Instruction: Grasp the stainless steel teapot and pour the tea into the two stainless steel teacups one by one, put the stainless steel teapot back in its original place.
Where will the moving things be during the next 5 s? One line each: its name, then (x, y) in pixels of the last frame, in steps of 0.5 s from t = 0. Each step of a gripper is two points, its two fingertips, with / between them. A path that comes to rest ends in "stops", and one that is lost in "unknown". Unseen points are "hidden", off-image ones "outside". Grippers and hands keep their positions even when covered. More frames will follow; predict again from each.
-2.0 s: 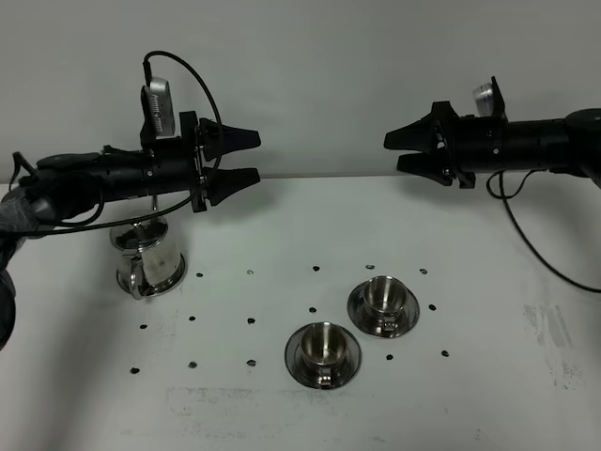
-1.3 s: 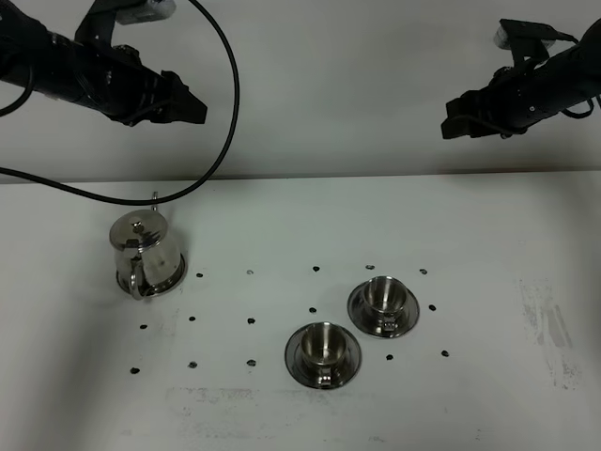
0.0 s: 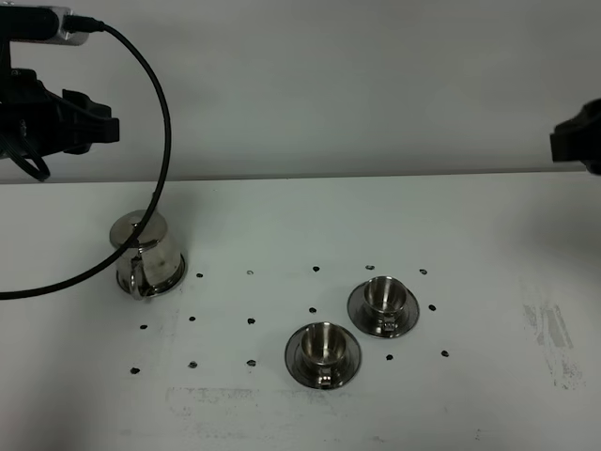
left gripper: (118, 131)/(110, 120) (120, 156)/(107, 143) (126, 202)/(109, 186) (128, 214)/(110, 196) (129, 214)/(111, 196) (130, 218)/(114, 200) (134, 217)/(121, 203) (141, 226)/(122, 212) (143, 236)/(102, 225) (135, 242)/(82, 236) (131, 255)/(81, 254)
right gripper: (551, 148)/(557, 132) (598, 214)/(595, 186) outside outside outside outside outside outside outside outside outside

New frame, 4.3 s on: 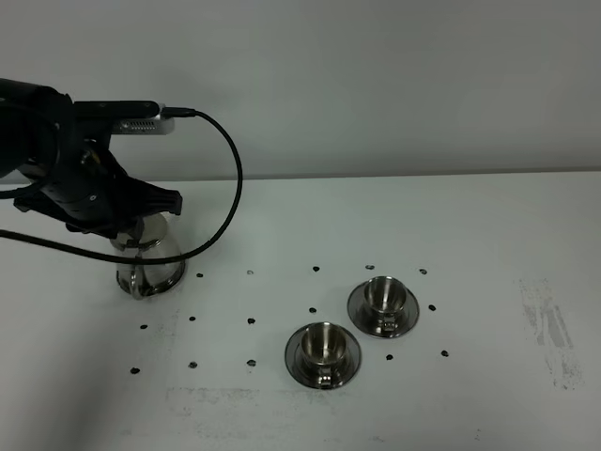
stainless steel teapot: (147, 251) (147, 251) (147, 251) (147, 251) (147, 251) (147, 251) (148, 251) (150, 248) (152, 246) (159, 216) (222, 237)
left gripper: (137, 235)/(85, 228) (132, 254)/(79, 249) (130, 258)/(84, 261) (139, 264)/(97, 267) (146, 268)/(106, 270) (152, 270)/(112, 273) (157, 272)/(119, 275) (148, 272)/(127, 272) (144, 271)/(130, 270) (145, 244)/(132, 242) (194, 259)/(183, 252)

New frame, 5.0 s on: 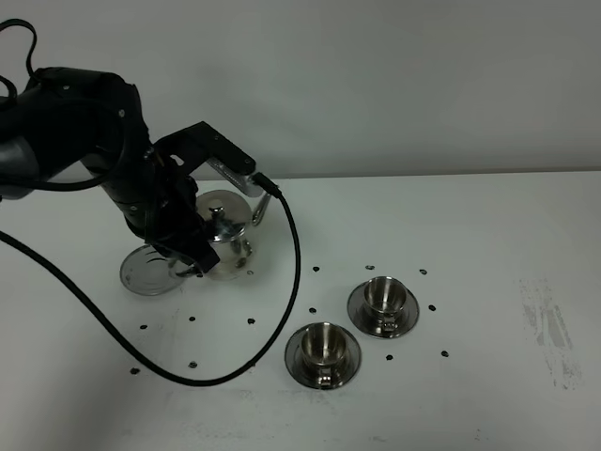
stainless steel teapot: (222, 235) (226, 257) (230, 278) (234, 296) (236, 299) (237, 299) (242, 293) (245, 287) (244, 282) (246, 278) (253, 277)
left gripper: (193, 258)/(183, 251) (195, 272)/(187, 263) (196, 286)/(192, 276) (197, 296)/(196, 285) (199, 294)/(199, 283) (201, 290)/(203, 279) (209, 280)/(212, 269) (214, 272)/(218, 262) (214, 265)/(218, 255) (216, 259)/(221, 249) (224, 257)/(229, 246)

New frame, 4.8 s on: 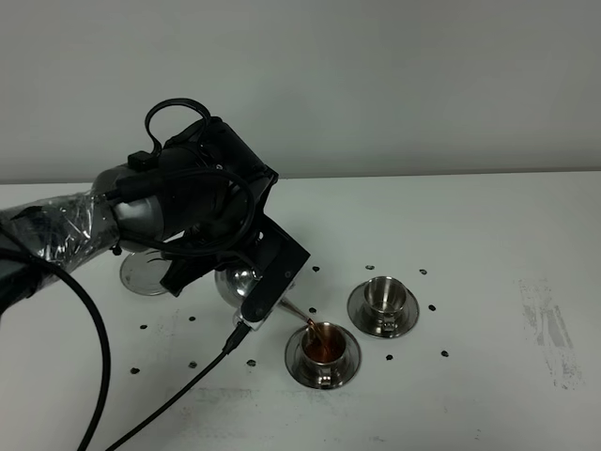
stainless steel teapot: (253, 276) (254, 277) (255, 278) (256, 281) (257, 285) (258, 282) (257, 252) (250, 270) (237, 322) (239, 341) (239, 324)
left gripper: (224, 256)/(228, 246) (225, 257)/(229, 247) (226, 257)/(231, 247) (226, 263)/(231, 252) (226, 271)/(230, 260) (224, 275)/(227, 264) (220, 260)/(219, 248) (217, 290)/(209, 281) (205, 353)/(196, 344) (207, 373)/(197, 364) (207, 355)/(198, 345)

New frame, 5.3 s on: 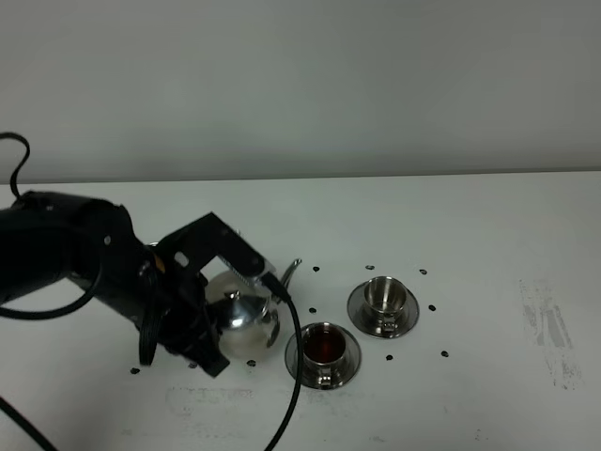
stainless steel teapot: (239, 314) (269, 243) (297, 238) (308, 248) (312, 245) (318, 239) (319, 237) (319, 236) (320, 233) (322, 229) (325, 226)
left gripper: (208, 343)/(198, 334) (241, 263)/(234, 254) (266, 247)/(263, 237) (276, 245)/(278, 235) (282, 237)/(286, 227) (291, 227)/(295, 217) (293, 223)/(298, 214) (294, 220)/(299, 211) (296, 216)/(302, 208) (299, 211)/(306, 203) (303, 208)/(310, 201)

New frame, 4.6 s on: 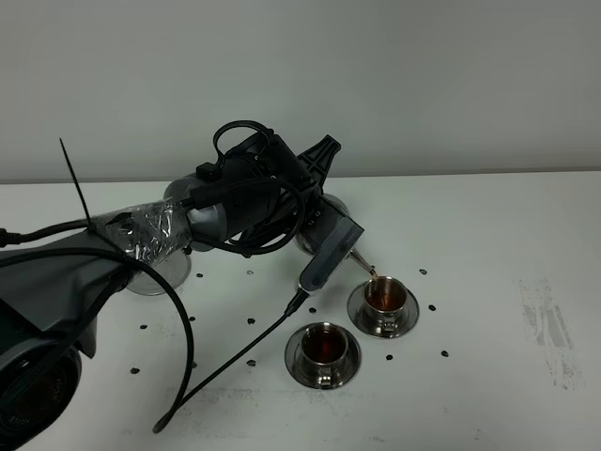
stainless steel teapot: (322, 228) (326, 226) (329, 223) (331, 220) (331, 219) (332, 221) (335, 225) (329, 217) (320, 211) (308, 228) (305, 254)
left gripper: (300, 210)/(306, 203) (304, 208)/(311, 200) (308, 204)/(315, 197) (310, 201)/(317, 193) (311, 200)/(317, 193) (312, 202)/(318, 195) (313, 206)/(320, 199) (302, 213)/(304, 204) (290, 224)/(286, 214) (287, 254)/(278, 247) (286, 280)/(276, 274)

